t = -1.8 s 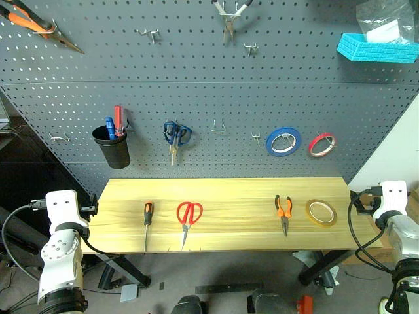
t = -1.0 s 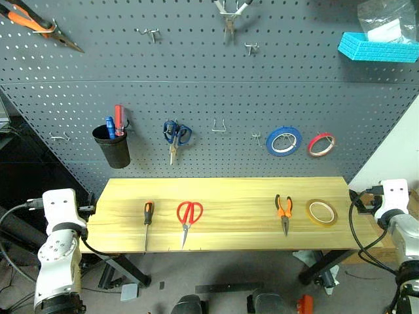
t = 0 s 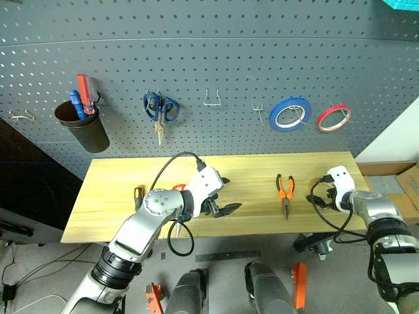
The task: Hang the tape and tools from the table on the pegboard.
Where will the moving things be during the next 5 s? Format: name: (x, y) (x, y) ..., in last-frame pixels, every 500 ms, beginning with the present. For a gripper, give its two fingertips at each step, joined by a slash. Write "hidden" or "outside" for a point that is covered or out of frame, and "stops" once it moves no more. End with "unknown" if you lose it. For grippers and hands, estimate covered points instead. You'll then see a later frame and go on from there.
yellow tape roll: (325, 191) (325, 190) (327, 182) (299, 142) (272, 117) (260, 116) (253, 115) stops
orange-handled pliers: (285, 194) (285, 194) (284, 193) (284, 193) (285, 193) (284, 192) (283, 192) (283, 191) (275, 182) (241, 134) (206, 87)
left gripper: (230, 181)/(242, 204) (232, 181)/(243, 206) (217, 171)/(228, 195) (205, 159)/(219, 180) (201, 152)/(216, 172) (198, 159)/(211, 181) (196, 168)/(205, 192) (196, 169)/(205, 193) (192, 168)/(202, 190) (174, 156)/(188, 175) (155, 144)/(174, 160)
right gripper: (307, 198)/(329, 189) (310, 203)/(325, 195) (318, 195)/(326, 190) (292, 159)/(298, 155) (264, 137)/(270, 132) (262, 159)/(285, 154) (266, 183)/(301, 181) (271, 184)/(293, 183) (268, 174)/(282, 173) (234, 129)/(248, 126) (200, 84)/(214, 80)

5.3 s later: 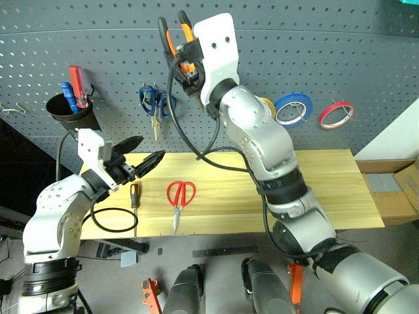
orange-handled pliers: (185, 59) (200, 50) (211, 56) (212, 73) (213, 89) stops
red-handled scissors: (179, 203) (181, 202) (182, 201) (182, 202) (181, 202) (181, 202) (180, 201) (177, 190) (169, 146) (157, 118) (153, 114)
left gripper: (144, 137)/(166, 150) (167, 121)/(187, 136) (174, 120)/(194, 134) (170, 139)/(190, 151) (166, 159)/(187, 167) (163, 198)/(183, 205) (168, 204)/(182, 207) (172, 193)/(178, 195) (164, 152)/(173, 155) (149, 128)/(163, 134) (143, 131)/(172, 139)
right gripper: (179, 58)/(193, 52) (193, 53)/(206, 48) (204, 73)/(219, 66) (206, 113)/(226, 99) (209, 152)/(233, 132) (203, 180)/(221, 157) (206, 185)/(223, 160) (219, 186)/(233, 158) (220, 179)/(230, 144) (220, 168)/(230, 132) (219, 164)/(230, 129)

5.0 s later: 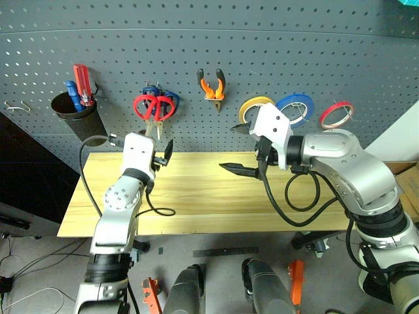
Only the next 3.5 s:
yellow tape roll: (257, 114) (256, 113) (256, 112) (257, 112) (260, 112) (263, 113) (265, 114) (265, 117)
orange-handled pliers: (213, 89) (211, 88) (210, 88) (211, 87) (214, 87) (218, 87) (221, 89) (223, 93)
red-handled scissors: (153, 114) (154, 113) (153, 112) (155, 111) (158, 111) (161, 110) (163, 110) (166, 114)
black and orange screwdriver: (137, 204) (136, 203) (134, 203) (108, 159) (66, 85) (33, 27) hidden hidden
left gripper: (143, 131)/(172, 139) (128, 180)/(154, 182) (125, 193)/(139, 193) (102, 150)/(112, 150) (58, 78)/(71, 77) (25, 19)/(44, 19) (33, 16)/(74, 21) (79, 36)/(126, 48)
right gripper: (219, 164)/(230, 129) (190, 186)/(206, 160) (172, 187)/(188, 164) (169, 178)/(183, 151) (167, 168)/(179, 131) (167, 154)/(181, 111) (175, 142)/(190, 102) (198, 142)/(215, 106)

